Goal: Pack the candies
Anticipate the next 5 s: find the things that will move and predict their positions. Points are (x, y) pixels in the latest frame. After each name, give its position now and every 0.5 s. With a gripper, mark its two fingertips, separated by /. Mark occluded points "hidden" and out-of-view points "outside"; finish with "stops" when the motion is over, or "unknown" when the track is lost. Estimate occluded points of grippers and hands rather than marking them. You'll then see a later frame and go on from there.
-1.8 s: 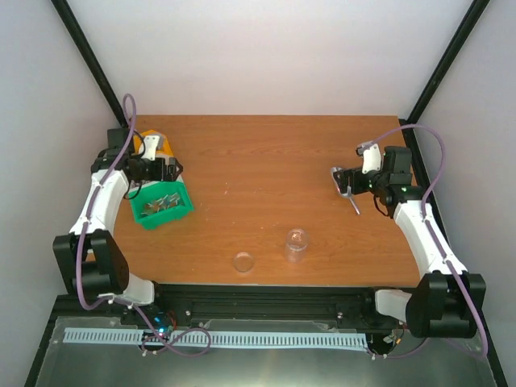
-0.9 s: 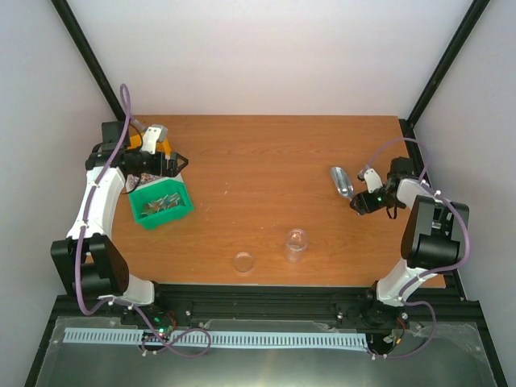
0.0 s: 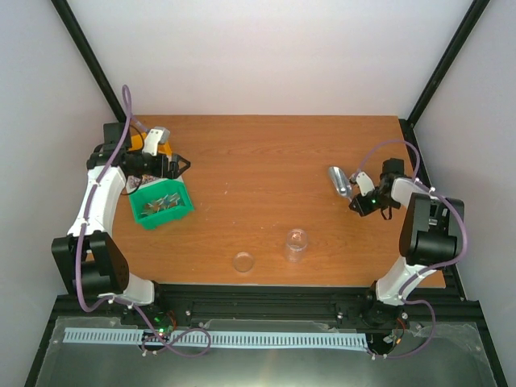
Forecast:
metal scoop: (342, 185) (299, 175) (256, 198) (245, 208) (244, 208) (246, 207) (250, 197) (251, 195) (251, 195) (262, 190) (276, 188)
robot's left gripper: (168, 160)/(190, 164) (171, 150)/(191, 160) (205, 158)/(218, 177) (232, 178)/(238, 198) (240, 193)/(241, 199) (242, 195)/(242, 196) (245, 187)/(245, 187) (246, 188)/(246, 188) (246, 187)/(246, 188) (238, 173)/(243, 187) (180, 158)/(200, 166)
robot's right gripper: (350, 207)/(352, 206) (320, 186)/(321, 184) (284, 209)/(284, 206) (272, 218)/(273, 215) (271, 219)/(272, 216) (274, 216)/(276, 195) (271, 208)/(271, 194) (273, 200)/(273, 190) (273, 198)/(273, 193) (280, 190)/(280, 188) (299, 191)/(300, 189)

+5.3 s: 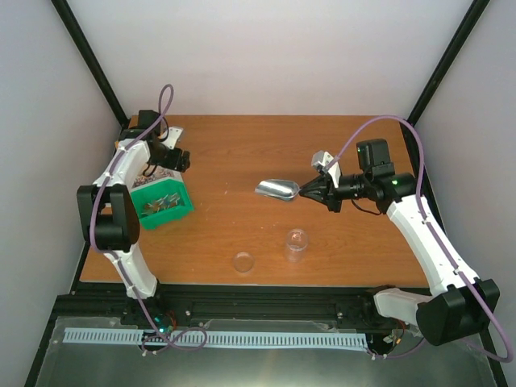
metal scoop: (281, 190) (282, 188) (282, 188) (288, 184) (294, 181) (284, 188) (269, 198) (260, 206) (263, 209) (259, 215) (254, 219)
joined green, white and orange candy bins: (153, 179) (153, 179) (164, 181) (197, 183) (230, 186) (239, 187) (240, 187) (243, 187) (247, 188) stops
robot's left gripper: (167, 160)/(189, 165) (168, 170)/(190, 174) (185, 179)/(204, 184) (230, 196)/(245, 202) (259, 181)/(274, 187) (202, 157)/(222, 162) (198, 193)/(212, 195) (217, 202)/(228, 207) stops
robot's right gripper: (301, 192)/(301, 191) (301, 190)/(302, 189) (301, 190)/(302, 189) (305, 187)/(306, 186) (314, 185)/(314, 184) (297, 184)/(297, 182) (269, 205)/(269, 203) (268, 205)/(268, 204) (273, 207)/(273, 205) (268, 213)/(268, 212) (264, 221)/(264, 220)

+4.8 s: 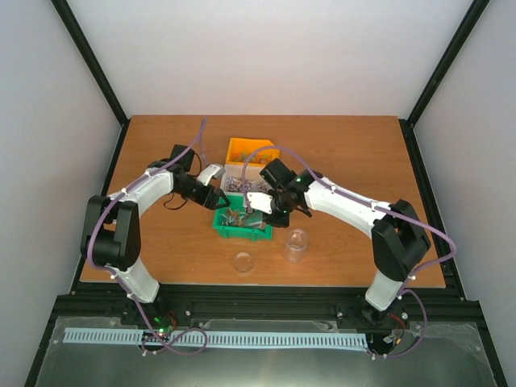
metal scoop: (256, 219) (252, 219) (249, 219) (248, 216) (255, 207) (263, 197) (267, 189) (305, 197) (317, 219) (320, 231) (323, 234)
robot's right gripper: (265, 221)/(265, 219) (262, 221)/(262, 220) (262, 221)/(263, 220) (264, 217)/(265, 215) (272, 208)/(272, 207) (282, 197)/(282, 196) (286, 191)/(286, 190) (327, 199)/(327, 198) (339, 224)/(339, 222) (341, 237)/(341, 236) (345, 242)/(346, 240)

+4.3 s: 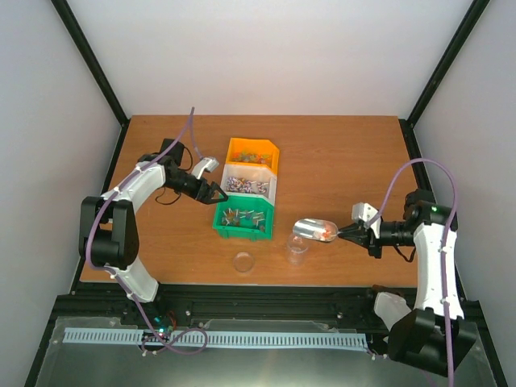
metal scoop: (319, 231) (322, 233) (324, 235) (326, 237) (325, 238) (325, 236) (325, 235) (325, 234) (317, 225) (296, 207) (277, 208)
robot's right gripper: (340, 234)/(340, 232) (344, 241)/(344, 240) (347, 240)/(347, 238) (345, 238)/(345, 237) (343, 239)/(343, 238) (342, 237)/(342, 235) (342, 235)/(342, 233) (342, 233)/(342, 232) (334, 225)/(335, 224) (312, 205)/(312, 203) (290, 205)/(290, 204)

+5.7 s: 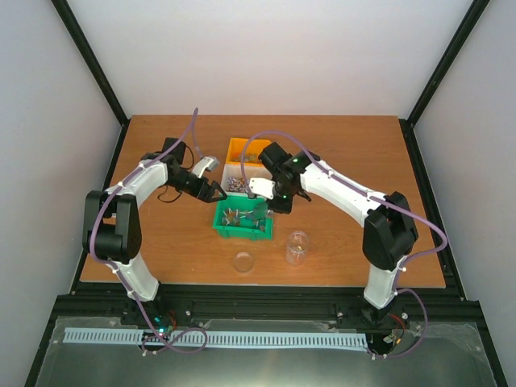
metal scoop: (262, 210) (252, 212) (248, 214) (245, 215) (243, 215) (241, 215) (245, 213) (249, 203) (255, 190) (292, 183) (320, 202)
robot's right gripper: (273, 208)/(273, 206) (263, 213)/(263, 212) (259, 215)/(260, 214) (254, 215)/(254, 214) (258, 216)/(258, 215) (254, 214)/(254, 213) (263, 212)/(263, 211) (268, 207)/(268, 206) (271, 191)/(271, 190) (314, 186)/(315, 185) (343, 208)/(344, 207)

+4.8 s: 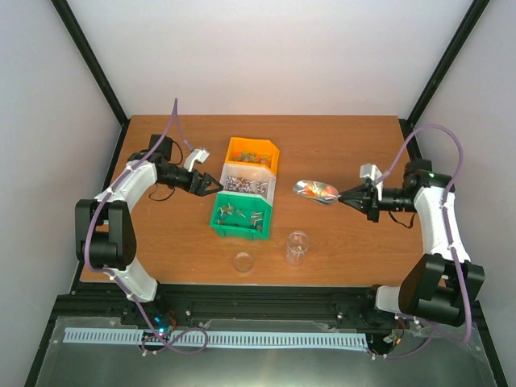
metal scoop: (320, 193) (319, 223) (321, 233) (324, 237) (326, 240) (325, 241) (325, 240) (323, 239) (323, 237) (323, 235) (321, 233)
robot's right gripper: (340, 198)/(340, 196) (340, 227)/(341, 225) (341, 237)/(341, 236) (344, 242)/(344, 240) (345, 244)/(345, 242) (343, 244)/(344, 242) (343, 241)/(344, 240) (341, 241)/(341, 239) (340, 238)/(340, 236) (340, 236)/(340, 234) (336, 230)/(336, 228)

